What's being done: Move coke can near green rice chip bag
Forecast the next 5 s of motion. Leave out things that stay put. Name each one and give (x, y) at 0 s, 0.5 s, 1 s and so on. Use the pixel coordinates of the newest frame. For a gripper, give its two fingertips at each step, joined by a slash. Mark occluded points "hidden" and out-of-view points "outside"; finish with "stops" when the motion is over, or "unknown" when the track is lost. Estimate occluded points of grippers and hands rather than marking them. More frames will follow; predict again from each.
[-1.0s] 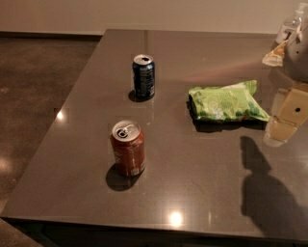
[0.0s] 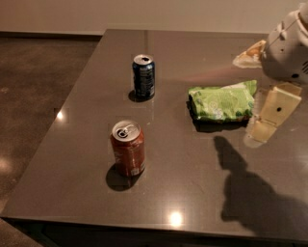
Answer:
red coke can: (128, 148) (128, 148) (128, 148) (128, 148) (128, 148) (128, 148) (128, 149) (135, 140) (154, 127) (177, 117) (190, 116)
robot gripper: (249, 145)/(234, 63) (218, 157)/(201, 75) (189, 166)/(177, 84) (162, 174)/(156, 92) (139, 180)/(139, 97) (131, 174)/(132, 105) (121, 158)/(124, 123) (129, 147)/(131, 118) (147, 132)/(150, 104) (170, 121)/(175, 94) (183, 119)/(189, 93)

